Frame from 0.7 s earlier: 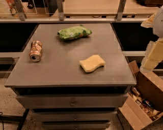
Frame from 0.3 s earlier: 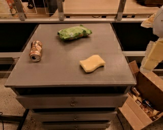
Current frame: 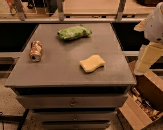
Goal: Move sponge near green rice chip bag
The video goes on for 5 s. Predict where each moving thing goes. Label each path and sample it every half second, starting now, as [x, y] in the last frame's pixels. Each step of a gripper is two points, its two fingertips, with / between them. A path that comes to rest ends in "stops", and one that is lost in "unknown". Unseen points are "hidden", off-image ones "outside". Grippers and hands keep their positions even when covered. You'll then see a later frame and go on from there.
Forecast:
robot gripper: [138, 74]/[135, 29] [125, 73]/[120, 35] [114, 73]/[108, 40] [107, 72]/[101, 40] [101, 74]/[95, 42] [98, 76]/[92, 46] [96, 77]/[91, 50] [94, 77]/[90, 54] [92, 76]/[90, 60] [92, 75]/[90, 60] [92, 72]/[90, 58]

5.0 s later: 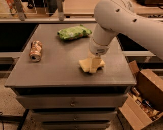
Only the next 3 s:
yellow sponge: [91, 63] [89, 54] [87, 47] [87, 42] [87, 38] [88, 37] [89, 37]
robot gripper: [92, 72]/[90, 58] [90, 63]/[87, 49] [88, 55]/[86, 43] [87, 49]/[85, 38] [87, 45]/[86, 35] [87, 45]/[86, 33] [87, 44]/[87, 31]

